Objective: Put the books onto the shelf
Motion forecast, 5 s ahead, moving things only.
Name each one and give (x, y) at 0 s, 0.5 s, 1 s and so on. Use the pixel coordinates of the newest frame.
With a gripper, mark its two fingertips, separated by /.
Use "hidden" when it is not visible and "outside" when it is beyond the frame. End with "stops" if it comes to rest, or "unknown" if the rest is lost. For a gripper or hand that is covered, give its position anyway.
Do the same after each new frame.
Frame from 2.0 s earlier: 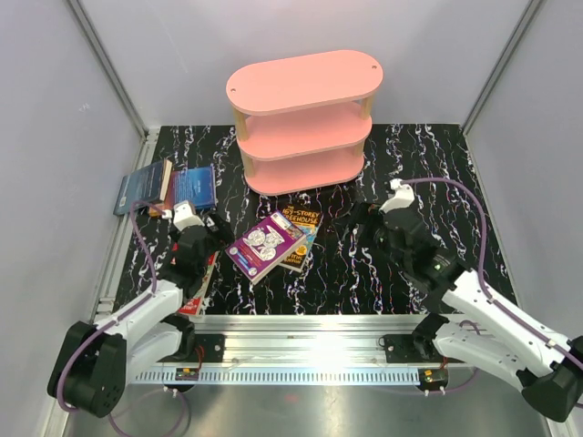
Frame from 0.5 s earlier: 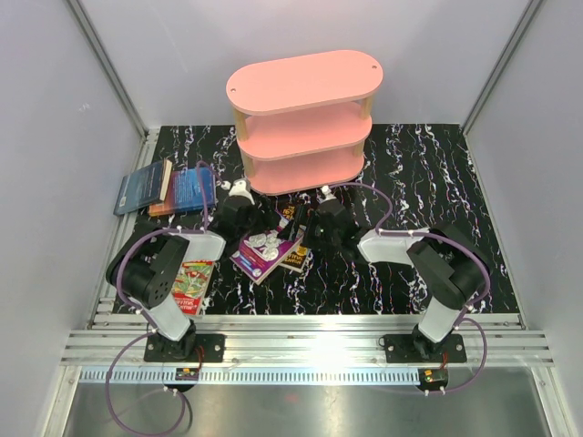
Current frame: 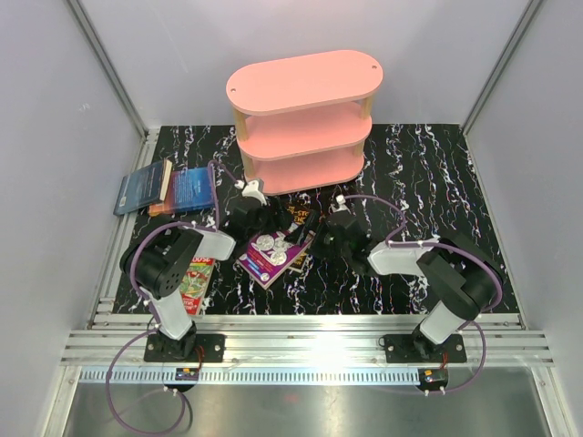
purple paperback book: (275, 251) (272, 251) (290, 258) (306, 261) (315, 243) (306, 223) (291, 203) (277, 182) stops
robot's left gripper: (274, 221)/(294, 218) (274, 222)/(293, 219) (275, 230)/(295, 226) (275, 216)/(295, 220) (290, 233)/(299, 247) (314, 249)/(314, 250) (289, 196)/(292, 195) (276, 193)/(279, 191) (276, 193)/(278, 190) (272, 192)/(273, 190) (277, 196)/(278, 194)
robot's right gripper: (286, 240)/(305, 251) (286, 241)/(299, 248) (296, 253)/(300, 254) (322, 245)/(327, 245) (336, 225)/(341, 224) (333, 224)/(342, 223) (347, 209)/(370, 216) (308, 219)/(316, 221) (296, 217)/(301, 220) (299, 210)/(302, 212) (300, 207)/(301, 206)

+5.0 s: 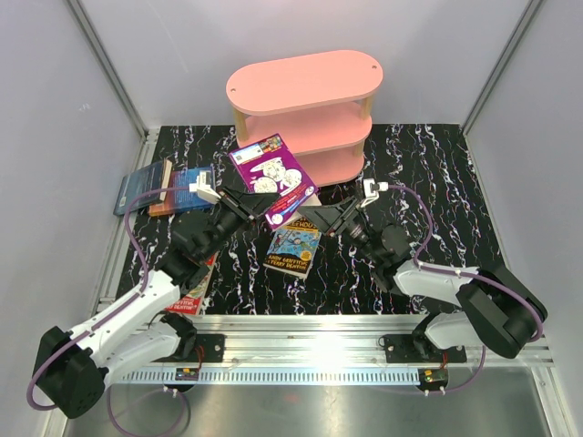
purple paperback book: (274, 181) (279, 182) (282, 183) (285, 179) (309, 168) (323, 160) (335, 150) (335, 135) (309, 133) (305, 133) (316, 136)
robot's left gripper: (277, 197)/(278, 194) (278, 197)/(279, 194) (282, 199)/(284, 195) (279, 196)/(280, 193) (277, 215)/(286, 205) (274, 230)/(285, 221) (271, 232)/(283, 224) stops
robot's right gripper: (300, 207)/(301, 206) (301, 208)/(302, 208) (308, 212)/(308, 210) (302, 204)/(302, 204) (346, 148)/(349, 150) (355, 145)/(357, 149) (367, 126)/(366, 130) (369, 112)/(367, 116) (333, 110)/(333, 115) (330, 102)/(332, 121) (343, 105)/(357, 126)

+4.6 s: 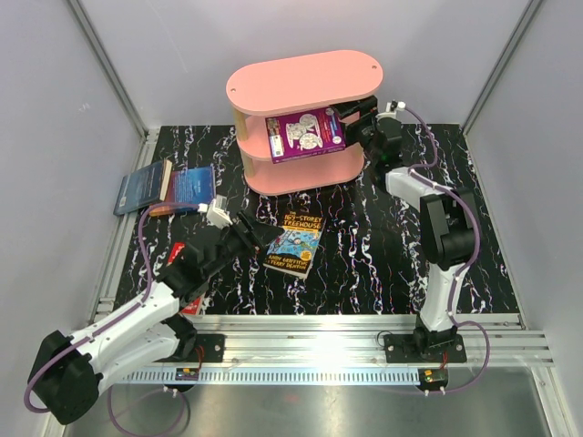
purple paperback book: (305, 133) (319, 137) (328, 172) (331, 207) (331, 206) (330, 204) (331, 200) (343, 199) (356, 191) (333, 162) (327, 131)
robot's left gripper: (270, 236)/(282, 228) (272, 235)/(285, 227) (309, 203)/(319, 199) (306, 204)/(318, 202) (286, 222)/(305, 217) (292, 217)/(309, 212) (292, 219)/(309, 214) (291, 222)/(307, 217) (289, 223)/(305, 218) (280, 230)/(296, 226) (278, 236)/(293, 233)
robot's right gripper: (329, 102)/(333, 122) (346, 105)/(363, 126) (339, 110)/(355, 131) (336, 121)/(353, 139) (348, 190)/(366, 208) (330, 211)/(343, 231) (330, 214)/(332, 220) (343, 218)/(344, 219) (356, 211)/(358, 213) (334, 175)/(335, 177) (328, 146)/(329, 149)

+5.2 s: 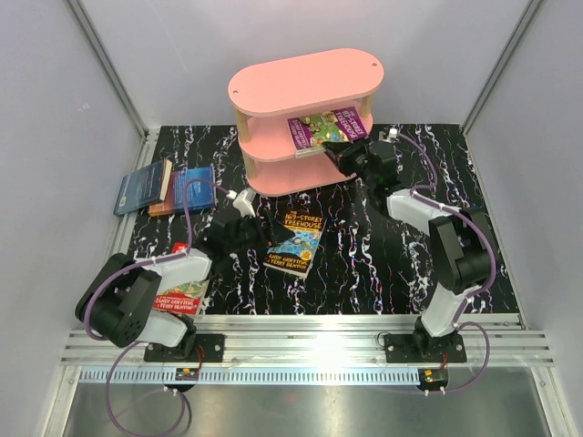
black paperback book with yellow lettering: (294, 244) (294, 244) (294, 244) (294, 244) (295, 242) (311, 230) (340, 183) (341, 150) (335, 128) (320, 119) (320, 121)
robot's right gripper: (325, 146)/(326, 149) (314, 125)/(321, 144) (331, 157)/(344, 175) (323, 231)/(339, 247) (296, 233)/(303, 241) (305, 246)/(308, 248) (342, 175)/(345, 178) (342, 138)/(345, 141) (334, 128)/(334, 132) (333, 104)/(333, 129) (338, 118)/(341, 142)

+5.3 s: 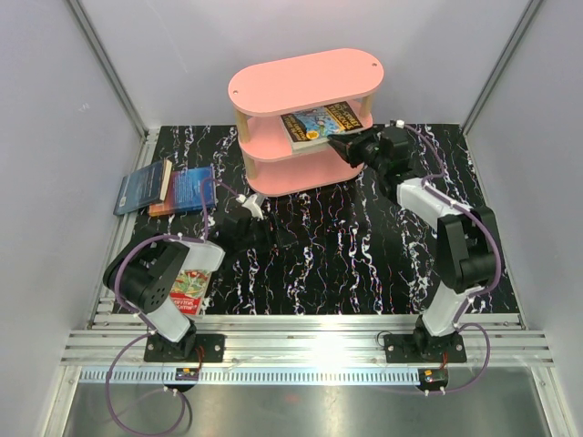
red paperback book: (186, 278) (186, 278) (186, 278) (186, 278) (186, 278) (186, 278) (187, 278) (189, 278) (196, 280) (212, 288) (213, 288)
robot's left gripper: (281, 242)/(296, 239) (281, 242)/(296, 239) (255, 237)/(272, 231) (172, 227)/(181, 202) (171, 218)/(156, 199) (159, 204)/(145, 185) (152, 201)/(154, 176) (160, 255)/(170, 227) (193, 249)/(206, 227) (232, 249)/(252, 232) (199, 262)/(220, 242)
robot's right gripper: (330, 138)/(330, 140) (326, 126)/(328, 148) (316, 174)/(331, 190) (319, 232)/(338, 245) (321, 238)/(339, 251) (319, 242)/(338, 254) (309, 242)/(329, 253) (279, 241)/(297, 249) (286, 246)/(305, 255) (277, 259)/(296, 267) (238, 269)/(255, 276)

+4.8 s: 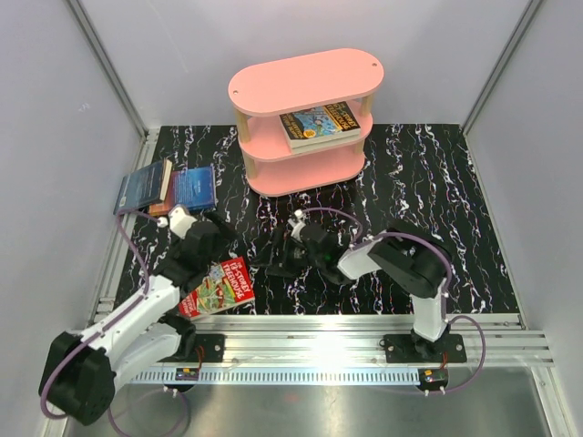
red paperback book: (214, 289) (212, 288) (207, 286) (203, 286) (202, 287) (202, 288) (215, 286) (234, 276) (290, 242) (281, 253) (296, 268)
robot's left gripper: (210, 244)/(231, 225) (195, 269)/(217, 249) (196, 263)/(217, 244) (196, 261)/(218, 242) (197, 261)/(218, 241) (197, 261)/(218, 241) (200, 260)/(221, 241) (207, 255)/(232, 240) (235, 252)/(254, 239) (259, 233)/(268, 219) (274, 222)/(280, 215)
robot's right gripper: (251, 263)/(268, 271) (232, 274)/(249, 281) (228, 280)/(242, 285) (223, 283)/(234, 286) (231, 294)/(234, 295) (228, 291)/(231, 292) (234, 293)/(234, 293) (266, 279)/(266, 279) (279, 234)/(279, 234) (288, 232)/(288, 232) (295, 230)/(295, 230)

